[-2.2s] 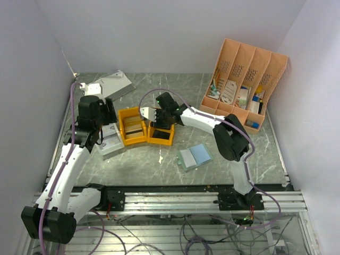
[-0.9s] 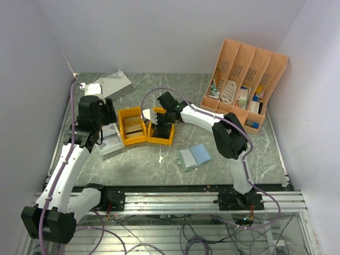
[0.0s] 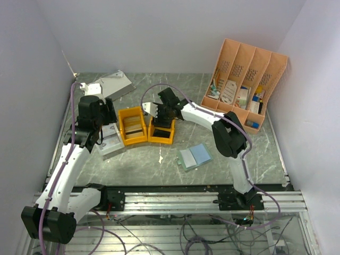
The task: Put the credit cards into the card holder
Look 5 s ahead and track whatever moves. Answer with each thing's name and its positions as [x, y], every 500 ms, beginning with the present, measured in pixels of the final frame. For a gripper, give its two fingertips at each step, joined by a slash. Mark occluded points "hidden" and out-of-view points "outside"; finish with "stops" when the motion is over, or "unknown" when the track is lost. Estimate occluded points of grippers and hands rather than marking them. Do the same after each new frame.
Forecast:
yellow bin with black cards: [162, 125] [162, 125] [162, 125] [162, 125] [162, 125] [162, 123] [162, 122] [162, 120] stops
black credit card: [163, 123] [163, 123] [163, 123] [163, 122] [163, 122] [163, 121] [163, 119] [163, 118] stops
robot's right gripper: [160, 125]/[161, 115] [159, 128]/[159, 123] [161, 129]/[161, 120] [161, 124]/[161, 115] [161, 122]/[161, 113] [161, 119]/[162, 111] [161, 116]/[162, 108] [160, 121]/[160, 112] [160, 119]/[160, 112] [160, 114]/[161, 109] [161, 113]/[161, 106]

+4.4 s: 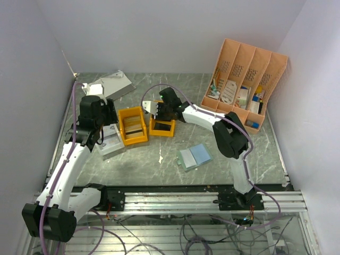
robot's left gripper: [102, 115]/[115, 113] [103, 115]/[115, 113] [104, 115]/[116, 114] [104, 115]/[116, 114] [105, 115]/[117, 114] [108, 116]/[120, 114] [133, 119]/[141, 117] [142, 112]/[148, 109] [143, 104]/[149, 103] [135, 105]/[146, 106] [141, 120]/[155, 129]
robot's right gripper: [161, 115]/[161, 109] [161, 112]/[162, 106] [158, 119]/[159, 109] [161, 115]/[162, 108] [162, 108]/[162, 105] [162, 107]/[163, 103] [163, 101]/[164, 100] [162, 103]/[163, 102] [163, 104]/[163, 103] [163, 107]/[163, 107] [163, 109]/[162, 108]

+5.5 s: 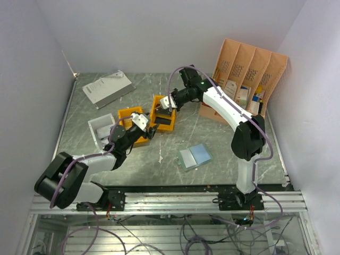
black credit card: [163, 110] [163, 110] [163, 110] [163, 109] [160, 107] [166, 119] [172, 115] [174, 113] [175, 112] [177, 114] [179, 116]
robot's left gripper: [150, 114]/[160, 123] [153, 107]/[160, 113] [158, 108]/[160, 110] [158, 109]/[158, 109] [157, 109]/[157, 109] [161, 119]/[161, 119] [168, 116]/[168, 116] [172, 116]/[172, 116] [173, 116]/[173, 116] [173, 116]/[173, 116] [176, 117]/[176, 117]
robot's right gripper: [162, 106]/[162, 105] [161, 108]/[161, 107] [160, 110]/[160, 109] [160, 111]/[158, 106] [174, 101]/[172, 85] [188, 116]/[189, 103] [191, 116]/[191, 107] [193, 111]/[191, 110] [189, 112]/[187, 112] [186, 113]/[184, 113] [183, 114]/[182, 114]

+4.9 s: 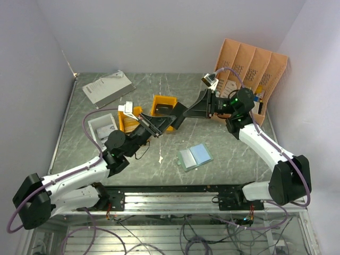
black credit card: [178, 116] [181, 118] [182, 120] [183, 126] [183, 130] [182, 130] [182, 130] [181, 131] [180, 132] [173, 140] [174, 148]
robot's left gripper: [175, 116]/[175, 116] [174, 119]/[178, 118] [162, 117]/[171, 118] [174, 125]/[179, 128] [180, 127]/[182, 128] [181, 128]/[182, 129] [180, 130]/[181, 131] [178, 134]/[179, 135] [180, 134]/[180, 134] [170, 148]/[170, 148] [172, 151]/[172, 151]
robot's right gripper: [183, 114]/[182, 114] [182, 115]/[182, 115] [185, 118]/[185, 117] [186, 125]/[186, 124] [185, 128]/[184, 127] [184, 128]/[184, 127] [184, 127]/[184, 127] [184, 128]/[183, 128] [184, 128]/[183, 127] [197, 130]/[200, 116] [213, 155]/[210, 145]

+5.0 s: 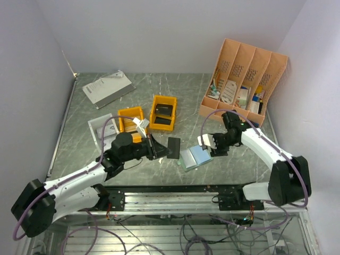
black credit card: [174, 148] [175, 152] [178, 159] [182, 159] [185, 158] stops
robot's left gripper: [172, 151]/[172, 151] [174, 155]/[174, 155] [177, 162]/[177, 162] [181, 162]/[181, 162] [184, 161]/[184, 161] stops
robot's right gripper: [213, 155]/[210, 145] [213, 155]/[212, 151] [207, 158]/[205, 154] [205, 145]/[205, 135] [201, 149]/[205, 142] [200, 151]/[203, 146] stops

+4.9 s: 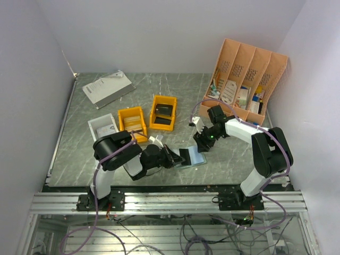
robot's left gripper: [185, 160]/[185, 160] [186, 160]/[186, 160] [187, 161]/[187, 161] [187, 160]/[187, 160] [188, 159]/[188, 159] [188, 159]/[188, 159] [192, 158]/[192, 158] [191, 161]/[192, 160] stops
robot's right gripper: [198, 151]/[201, 146] [202, 150]/[206, 144] [202, 153]/[202, 152] [202, 153]/[203, 152] [202, 153]/[203, 152] [202, 153]/[203, 152] [202, 154]/[203, 152] [202, 154]/[203, 152] [200, 151]/[201, 149] [192, 157]/[192, 156] [192, 157]/[193, 155]

